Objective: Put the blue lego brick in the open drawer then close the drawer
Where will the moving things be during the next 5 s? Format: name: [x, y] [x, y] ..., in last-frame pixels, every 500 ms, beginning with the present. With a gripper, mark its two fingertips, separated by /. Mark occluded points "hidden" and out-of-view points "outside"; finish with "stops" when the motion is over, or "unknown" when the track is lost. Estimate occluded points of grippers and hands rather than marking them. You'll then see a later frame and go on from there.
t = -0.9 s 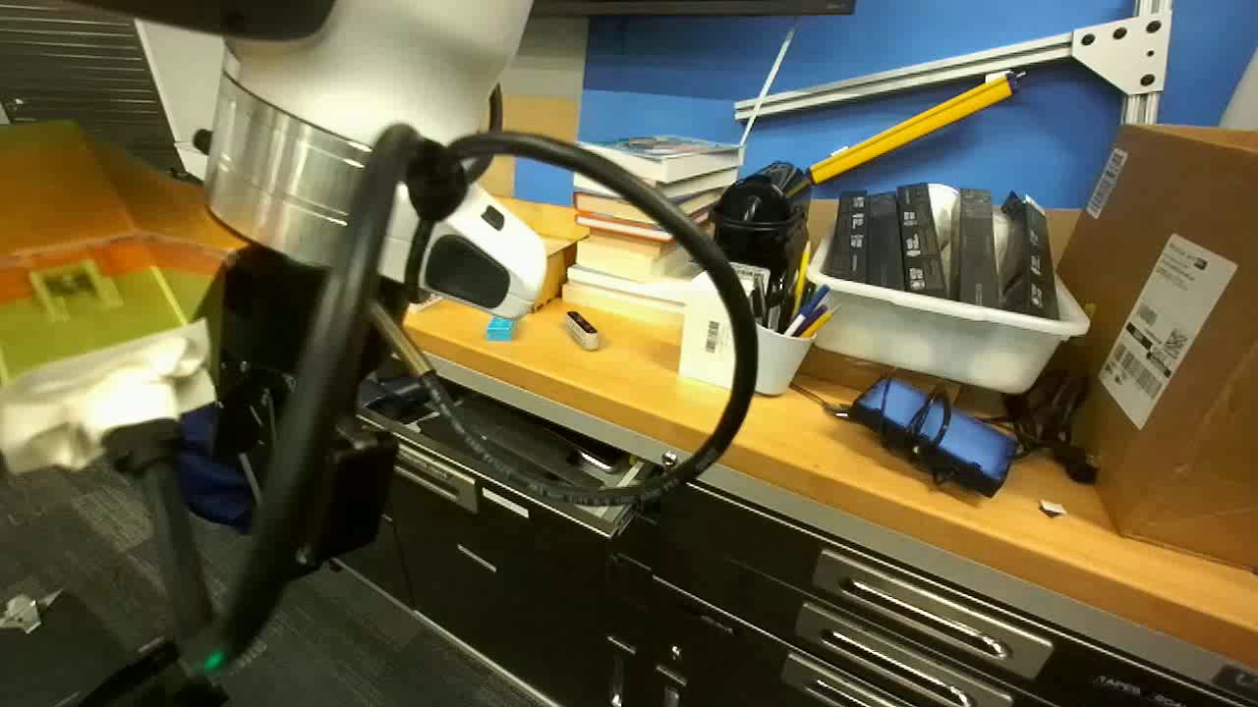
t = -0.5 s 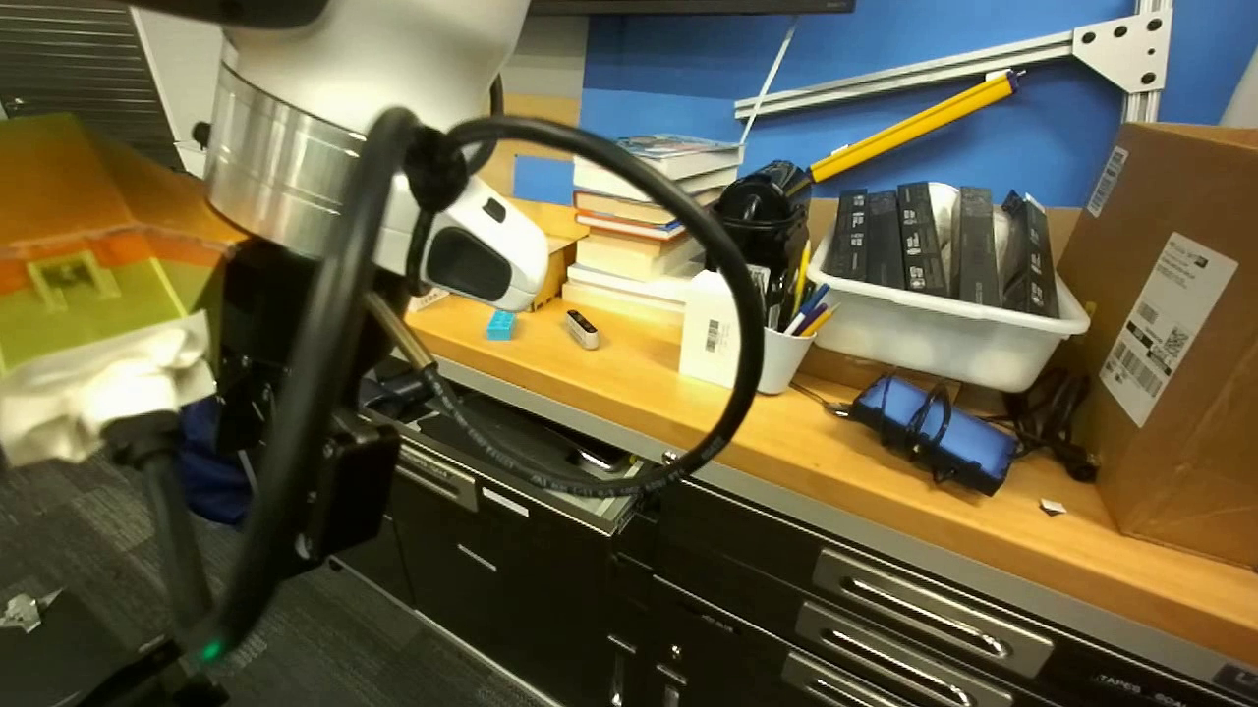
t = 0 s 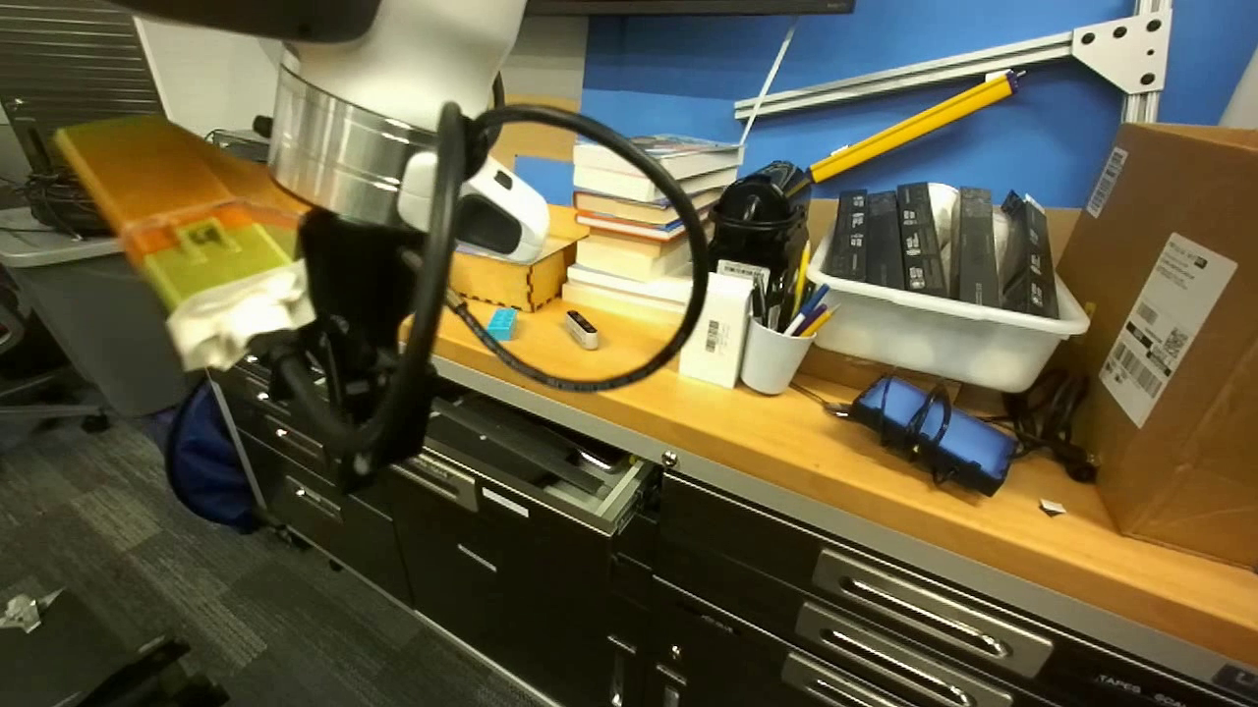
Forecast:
blue lego brick: [501, 326] [501, 326] [501, 326] [501, 326] [504, 328] [484, 354] [442, 419] [440, 427] [440, 428] [442, 425] [453, 418]
gripper: [351, 490]/[289, 405] [416, 369]/[356, 328] [494, 334]/[444, 310] [534, 335]/[488, 318] [524, 335]/[498, 328] [499, 354]/[481, 350] [450, 438]/[433, 430] [451, 434]/[435, 425] [441, 433]/[403, 412] [400, 459]/[349, 434] [418, 517]/[373, 494]

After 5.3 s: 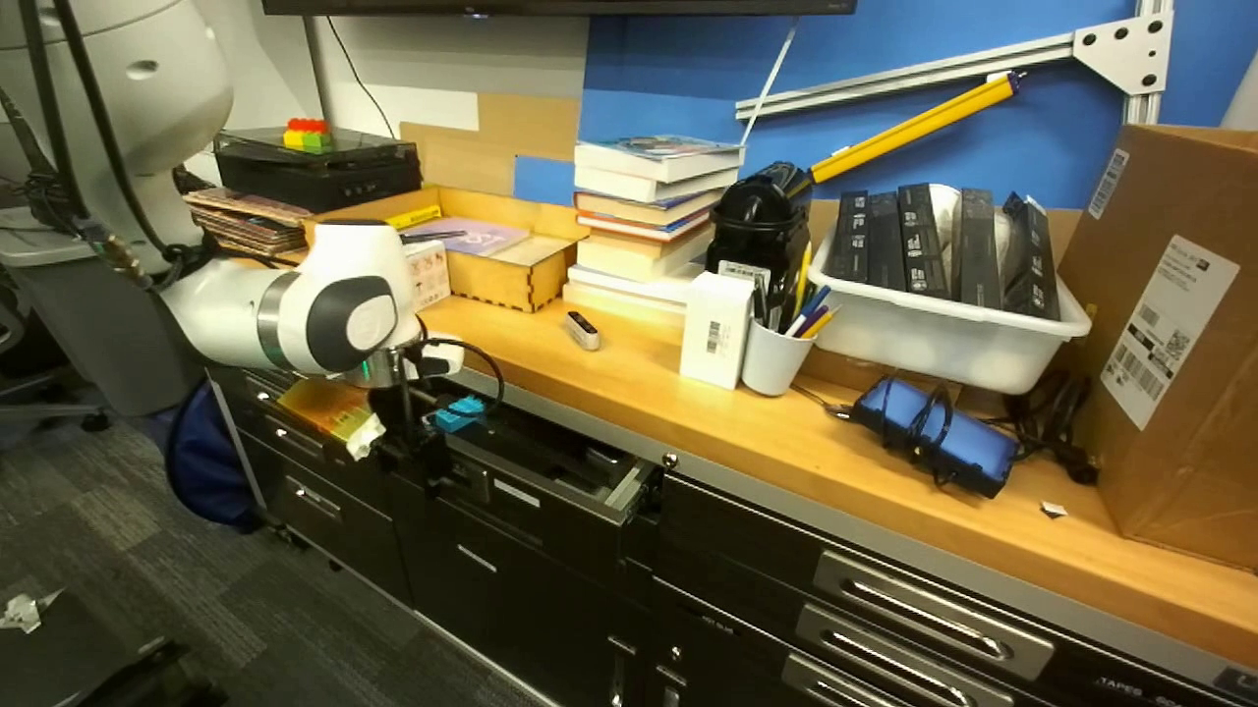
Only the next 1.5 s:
black drawer with metal handle: [493, 450] [532, 442] stops
gripper: [432, 493]/[390, 470] [465, 447]/[428, 425] [471, 441]/[435, 420] [445, 422]/[406, 403]

